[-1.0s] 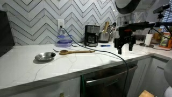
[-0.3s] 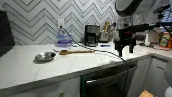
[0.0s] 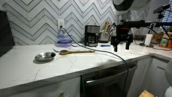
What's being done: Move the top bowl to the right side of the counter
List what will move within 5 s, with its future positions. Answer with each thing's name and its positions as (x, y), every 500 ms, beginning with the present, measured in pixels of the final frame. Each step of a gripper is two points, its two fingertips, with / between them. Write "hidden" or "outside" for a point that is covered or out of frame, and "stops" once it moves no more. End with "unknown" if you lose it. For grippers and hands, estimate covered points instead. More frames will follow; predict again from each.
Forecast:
gripper: (126, 50)/(115, 52) (108, 41)/(97, 39) (92, 34)/(84, 29) (84, 32)/(78, 26) (84, 32)/(78, 26) (79, 36)/(74, 31) (74, 38)/(69, 32) (72, 38)/(69, 34) (72, 37)/(70, 35) (72, 37)/(70, 35) (71, 36)/(70, 35)

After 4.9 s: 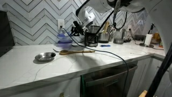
clear plastic bowl with blue lid: (64, 37) (66, 38) (68, 38) (70, 38) (73, 36) (76, 33) (79, 29) (82, 23) (89, 17) (101, 18) (109, 23)
gripper: (71, 36)/(70, 35) (72, 35)/(71, 34) (75, 37)/(74, 36) (77, 35)/(76, 35) (79, 34)/(78, 33) (82, 30)/(81, 30) (86, 27)/(85, 26) (89, 21)/(88, 20) (97, 15)/(96, 14) (109, 16)/(109, 14) (117, 21)/(116, 20)

